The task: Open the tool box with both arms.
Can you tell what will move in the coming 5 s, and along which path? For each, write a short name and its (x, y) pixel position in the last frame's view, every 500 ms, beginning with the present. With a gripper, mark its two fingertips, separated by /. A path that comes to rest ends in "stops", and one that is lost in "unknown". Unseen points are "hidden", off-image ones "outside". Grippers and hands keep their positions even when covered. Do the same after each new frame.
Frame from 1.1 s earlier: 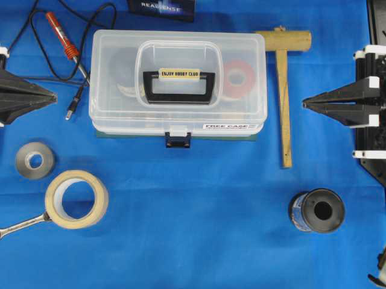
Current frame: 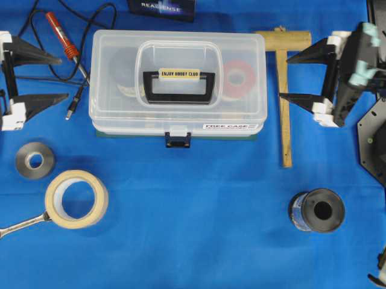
translucent plastic tool box lid: (178, 79) (178, 79) (179, 79) (179, 77) (180, 71) (177, 62) (178, 50) (178, 34) (178, 18) (180, 6) (181, 3)
robot's left gripper: (60, 57)/(69, 99) (74, 57)/(86, 97) (87, 61)/(97, 101) (85, 57)/(96, 98) (82, 50)/(94, 91) (72, 29)/(87, 71) (67, 10)/(85, 51) outside/(86, 31) outside/(89, 10) outside outside
robot's right gripper: (279, 97)/(290, 58) (270, 93)/(282, 56) (263, 90)/(275, 53) (262, 89)/(275, 51) (267, 81)/(280, 41) (268, 71)/(283, 30) (270, 53)/(288, 13) (271, 34)/outside (268, 15)/outside (267, 1)/outside outside

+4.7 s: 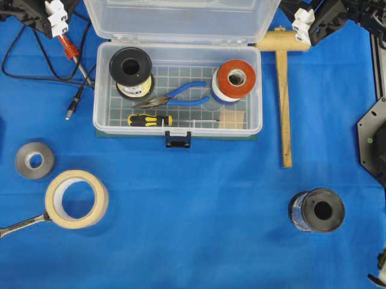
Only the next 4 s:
robot's left gripper: outside outside outside outside outside/(75, 27) (82, 64)/(90, 106) (86, 93)/(86, 138) (71, 106)/(66, 151) (53, 107)/(47, 152)
robot's right gripper: outside outside outside (294, 1)/outside (283, 21)/outside (261, 107)/(269, 65) (266, 138)/(267, 95) (296, 140)/(297, 96) (306, 142)/(306, 99)

